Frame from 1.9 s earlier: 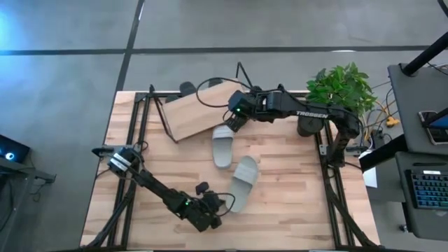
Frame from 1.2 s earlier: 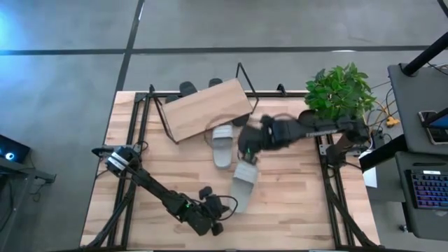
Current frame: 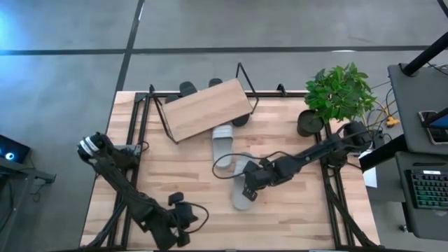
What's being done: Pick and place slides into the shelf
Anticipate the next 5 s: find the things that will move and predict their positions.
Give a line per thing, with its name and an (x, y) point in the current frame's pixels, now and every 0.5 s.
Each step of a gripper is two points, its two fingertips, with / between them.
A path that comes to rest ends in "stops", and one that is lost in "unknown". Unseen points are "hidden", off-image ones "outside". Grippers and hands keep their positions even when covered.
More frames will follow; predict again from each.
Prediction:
light gray slide: (223, 146) (211, 142) (209, 142) (209, 142) (209, 143) (210, 143) (210, 143) (210, 143) (211, 145) (214, 151) (218, 156)
light gray slide: (245, 181) (242, 160) (246, 160) (249, 173) (247, 157) stops
robot's left gripper: (197, 219)/(197, 219) (195, 219)/(195, 219) (194, 217)/(194, 217) (194, 216)/(194, 216) (194, 217)/(194, 217) (194, 217)/(194, 217) (196, 212)/(196, 212) (197, 207)/(197, 207) (189, 212)/(189, 212) stops
robot's right gripper: (247, 181)/(247, 181) (239, 160)/(239, 159) (252, 170)/(253, 170) (247, 176)/(247, 175) (244, 155)/(245, 154) (241, 164)/(241, 163) (223, 161)/(224, 161) (207, 160)/(207, 159) (200, 157)/(200, 157) (212, 158)/(213, 157) (226, 170)/(226, 169)

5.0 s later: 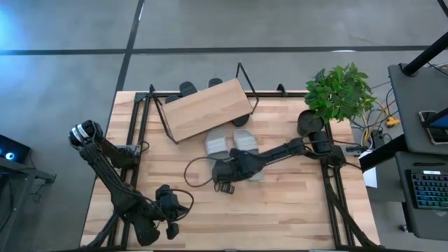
robot's left gripper: (188, 210)/(188, 210) (193, 203)/(193, 203) (194, 163)/(197, 167) (185, 135)/(189, 140) (172, 131)/(174, 133) (170, 129)/(172, 130) (164, 127)/(166, 129) (167, 132)/(172, 136) stops
robot's right gripper: (225, 170)/(226, 169) (223, 153)/(224, 153) (239, 115)/(243, 111) (227, 102)/(232, 97) (212, 85)/(214, 84) (209, 93)/(210, 92) (217, 110)/(220, 107) (243, 93)/(252, 89) (240, 89)/(249, 86) (245, 87)/(254, 83) (248, 88)/(256, 84)

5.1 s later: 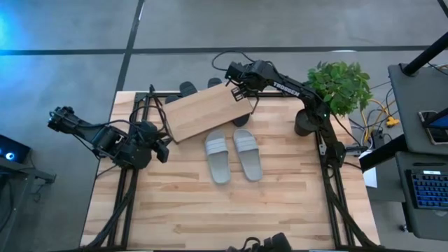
wooden shelf with black frame: (207, 109) (209, 113) (204, 129) (204, 139) stops
light gray slide: (218, 156) (218, 156) (219, 160) (223, 169) stops
light gray slide: (248, 155) (248, 155) (252, 164) (255, 169) stops
black slide: (216, 100) (216, 100) (211, 108) (209, 115) stops
black slide: (235, 106) (235, 106) (232, 118) (231, 125) stops
robot's left gripper: (168, 134)/(172, 137) (167, 133)/(172, 137) (167, 134)/(172, 138) (169, 140)/(174, 145) (175, 150)/(178, 155) stops
robot's right gripper: (249, 89)/(256, 86) (252, 92)/(252, 91) (247, 105)/(248, 104) (245, 107)/(246, 106) (243, 106)/(246, 103) (233, 93)/(239, 88) (229, 86)/(235, 82) (229, 84)/(236, 79) (224, 90)/(233, 85) (226, 89)/(233, 85) (229, 88)/(231, 86)

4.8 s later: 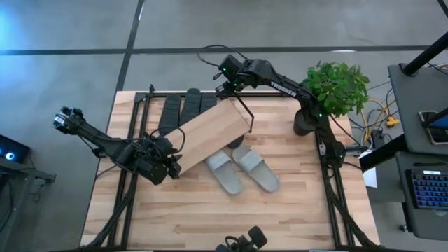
wooden shelf with black frame: (204, 139) (208, 139) (216, 139) (219, 138) (219, 137) (217, 133) (218, 136) (216, 129) (216, 125) (218, 129) (222, 132)
light gray slide: (223, 169) (227, 172) (229, 173) (229, 173) (238, 170) (244, 169) (249, 170) (254, 168) stops
light gray slide: (255, 169) (255, 169) (255, 169) (255, 169) (261, 169) (266, 170) (271, 170) (277, 169) stops
robot's left gripper: (178, 150)/(182, 154) (177, 149)/(181, 154) (176, 149)/(180, 154) (176, 150)/(180, 154) (177, 150)/(181, 154) (177, 150)/(181, 154) (177, 150)/(181, 154) (186, 152)/(189, 157) (193, 152)/(194, 153) (203, 151)/(204, 151) (210, 152)/(211, 153)
robot's right gripper: (228, 88)/(233, 85) (230, 88)/(231, 88) (234, 84)/(235, 83) (231, 80)/(232, 80) (222, 74)/(223, 73) (212, 71)/(213, 70) (210, 82)/(210, 81) (214, 83)/(214, 81) (213, 83)/(213, 81) (212, 93)/(213, 92) (214, 111)/(215, 108)

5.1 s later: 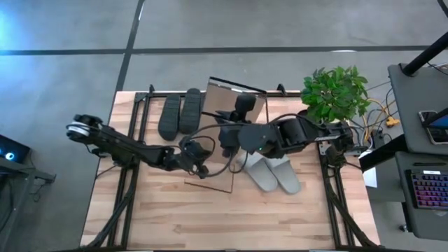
wooden shelf with black frame: (223, 132) (214, 134) (214, 136) (214, 137) (214, 137) (218, 148) (228, 157) (228, 171) (232, 178) (235, 184) (239, 189)
black slide: hidden hidden (231, 120) (231, 120) (231, 120) (231, 120) (231, 120) (230, 115) (231, 115) (240, 118) (251, 121)
robot's left gripper: (211, 153)/(211, 153) (212, 155)/(212, 156) (210, 157)/(210, 157) (208, 161)/(208, 162) (210, 167)/(210, 168) (208, 169)/(208, 169) (208, 169)/(208, 170) (207, 173)/(207, 174) (206, 174)/(207, 175) (206, 177)/(206, 178) (206, 184)/(206, 185)
robot's right gripper: (217, 117)/(218, 112) (215, 140)/(216, 135) (219, 150)/(220, 143) (228, 138)/(230, 130) (234, 144)/(235, 140) (244, 162)/(246, 157) (254, 181)/(258, 177) (266, 202)/(270, 198) (275, 214)/(279, 211) (286, 221)/(290, 218) (279, 202)/(283, 200)

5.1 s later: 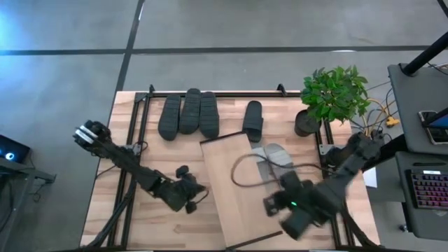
wooden shelf with black frame: (239, 190) (239, 190) (241, 189) (246, 187) (249, 186) (247, 188) (241, 190) (238, 184) (241, 181) stops
light gray slide: (281, 169) (281, 169) (281, 169) (281, 169) (281, 169) (281, 169) (281, 169) (281, 162) (281, 156) stops
robot's left gripper: (204, 188)/(205, 189) (204, 195)/(204, 196) (219, 200)/(219, 201) (232, 203)/(232, 204) (223, 206)/(223, 207) (218, 203)/(218, 204) (219, 200)/(219, 201) (221, 202)/(221, 203) (225, 204)/(225, 205) (218, 207)/(218, 208) (194, 210)/(194, 211)
robot's right gripper: (273, 196)/(278, 194) (265, 161)/(269, 159) (252, 146)/(255, 144) (228, 156)/(230, 153) (231, 152)/(233, 149) (249, 136)/(252, 134) (229, 146)/(232, 144) (220, 151)/(222, 148) (230, 158)/(232, 156) (251, 146)/(254, 144) (267, 144)/(270, 142)

